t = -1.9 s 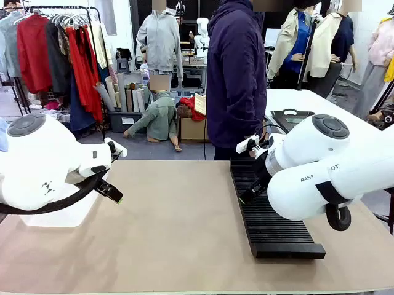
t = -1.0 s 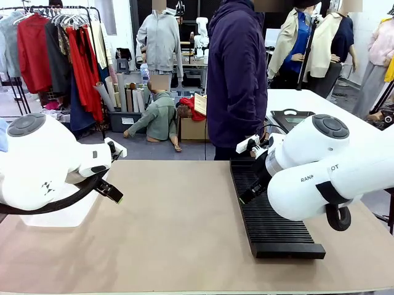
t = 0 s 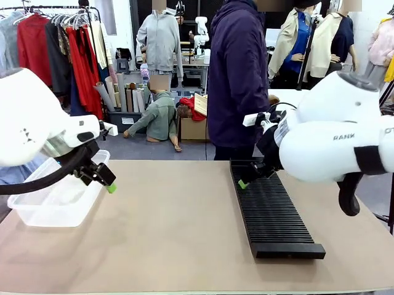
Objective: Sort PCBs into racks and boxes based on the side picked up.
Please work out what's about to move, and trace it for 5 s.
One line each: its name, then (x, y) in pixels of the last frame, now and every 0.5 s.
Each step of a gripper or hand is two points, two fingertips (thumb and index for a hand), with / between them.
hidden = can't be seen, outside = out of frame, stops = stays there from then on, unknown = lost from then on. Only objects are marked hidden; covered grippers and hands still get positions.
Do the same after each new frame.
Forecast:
black tray with handles: (300, 124) (292, 118) (284, 112) (263, 114) (221, 122) (184, 133) (183, 140) (185, 141) (184, 143) stops
green circuit board: hidden hidden (275, 114) (249, 117) (202, 124) (165, 132) (164, 138) (170, 140) (172, 135) (178, 132) (180, 133)
green circuit board: hidden hidden (283, 107) (267, 111) (232, 120) (199, 132) (198, 140) (201, 142) (200, 143) stops
hand on the left: outside outside (279, 118)/(275, 123) (239, 117)/(236, 123) (180, 121)/(179, 126) (142, 125)/(133, 130) (175, 131)/(145, 136) (180, 136)/(154, 140) (175, 130)/(168, 130) (176, 124)/(182, 122) (178, 125)/(184, 120)
hand on the right: (276, 102)/(279, 101) (275, 99)/(280, 101) (275, 96)/(281, 100) (264, 99)/(274, 103) (239, 110)/(251, 115) (215, 124)/(226, 132) (215, 130)/(225, 139) (219, 132)/(228, 141) (217, 132)/(226, 142) (215, 132)/(225, 141) (211, 131)/(222, 140)
robot's left gripper: (114, 191)/(92, 184) (108, 173)/(88, 172) (103, 157)/(90, 165) (76, 136)/(73, 154) (66, 135)/(65, 155) stops
robot's right gripper: (265, 176)/(242, 184) (274, 172)/(250, 170) (280, 159)/(267, 143) (291, 150)/(289, 126) (303, 144)/(309, 118) stops

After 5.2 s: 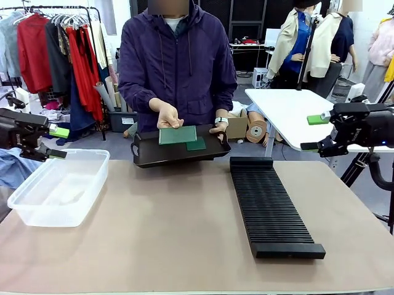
black tray with handles: (181, 146) (177, 147) (177, 149) (180, 149) (179, 147) (177, 147) (176, 148) (175, 150) stops
green circuit board: (178, 135) (175, 138) (176, 141) (179, 143) (180, 142) (177, 142) (177, 143) (177, 146) stops
green circuit board: (196, 144) (192, 145) (193, 148) (196, 148) (195, 146) (193, 145) (193, 146) (191, 148) (190, 149) stops
hand on the left: (177, 127)/(183, 121) (174, 130)/(181, 124) (175, 132)/(181, 127) (178, 134)/(184, 128) (179, 133)/(185, 128) (176, 133)/(182, 128) (175, 134)/(181, 129) stops
robot's right gripper: (301, 147)/(307, 120) (284, 147)/(289, 123) (267, 148)/(272, 127) (251, 148)/(255, 128) (236, 151)/(239, 134) (223, 151)/(225, 134) (208, 152)/(209, 135) (195, 153)/(197, 136) (187, 153)/(188, 135) (183, 152)/(183, 138) (181, 145)/(181, 139)

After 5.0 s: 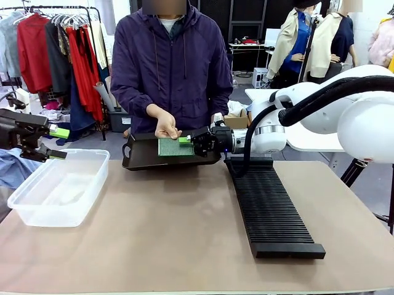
green circuit board: (176, 147) (176, 146) (176, 146) (176, 146) (176, 146) (176, 146) (176, 146) (179, 145) (195, 141) (211, 136) (227, 136)
hand on the left: (175, 137)/(181, 132) (175, 137)/(181, 132) (175, 137)/(181, 132) (165, 139)/(169, 134) (149, 141)/(148, 138) (133, 144)/(128, 143) (127, 144)/(120, 144) (127, 143)/(120, 142) (129, 142)/(122, 142) stops
robot's right gripper: (181, 145)/(181, 139) (180, 142)/(180, 142) (180, 143)/(180, 142) (180, 143)/(180, 142) (180, 143)/(180, 142) (180, 143)/(180, 142) (180, 143)/(180, 142) (180, 143)/(180, 142) (189, 137)/(189, 136) (210, 133)/(210, 133) (235, 130)/(236, 130)

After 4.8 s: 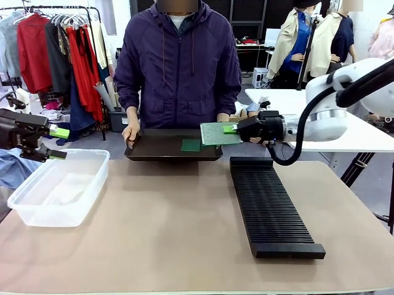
green circuit board: (221, 133) (237, 141) (253, 148) (270, 155) (268, 159) (267, 164) (268, 170) (267, 175) stops
robot's right gripper: (225, 130)/(225, 129) (248, 135)/(248, 135) (266, 145)/(267, 145) (274, 152)/(275, 152) (273, 154)/(273, 154) (272, 161)/(272, 161) (273, 168)/(273, 168) (272, 173)/(272, 173) stops

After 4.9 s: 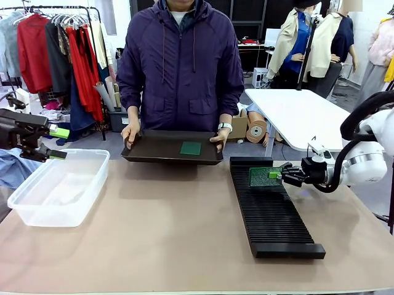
hand on the right: (210, 140)/(219, 149) (210, 140)/(219, 149) (210, 140)/(219, 149) (210, 140)/(219, 149) (209, 140)/(218, 149) (209, 140)/(218, 149) (202, 136)/(208, 142) (195, 136)/(202, 141) (190, 141)/(203, 148) (188, 143)/(202, 144) (190, 138)/(199, 139)
robot's right gripper: (271, 175)/(271, 175) (271, 175)/(271, 175) (270, 176)/(271, 176) (270, 176)/(270, 176) (270, 176)/(270, 176) (269, 176)/(270, 177) (269, 176)/(269, 177) (269, 176)/(270, 178) (270, 170)/(274, 179) (270, 169)/(276, 180) (270, 170)/(277, 181)

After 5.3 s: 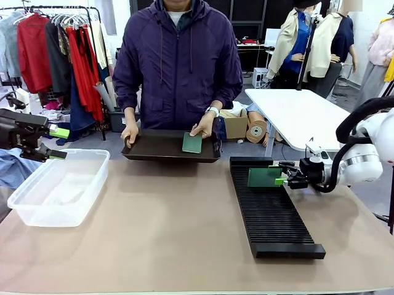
black tray with handles: (172, 146) (172, 145) (171, 146) (171, 146) (175, 146) (178, 146) (182, 146) (176, 146) (173, 146) stops
green circuit board: (192, 143) (193, 143) (194, 141) (196, 142) (193, 137) (190, 133) (187, 128) (178, 135) (174, 138) stops
hand on the left: (131, 143)/(123, 140) (132, 141)/(124, 139) (133, 143)/(125, 140) (134, 143)/(126, 140) (136, 143)/(129, 140) (139, 143)/(132, 141) (142, 143)/(135, 141) (136, 145)/(128, 142) (132, 146)/(124, 144) (131, 147)/(122, 145) (130, 147)/(121, 146)
hand on the right: (191, 135)/(198, 136) (191, 133)/(198, 135) (191, 131)/(198, 134) (193, 131)/(200, 133) (190, 127)/(197, 129) (187, 123)/(193, 126) (183, 119)/(190, 122) (175, 123)/(182, 126) (170, 125)/(178, 128) stops
robot's right gripper: (270, 170)/(277, 181) (270, 170)/(277, 181) (270, 170)/(277, 181) (269, 162)/(275, 174) (266, 158)/(273, 167) (261, 149)/(269, 152) (258, 149)/(266, 142) (257, 158)/(264, 141) (258, 159)/(265, 141) (260, 159)/(265, 140) (261, 158)/(266, 136)

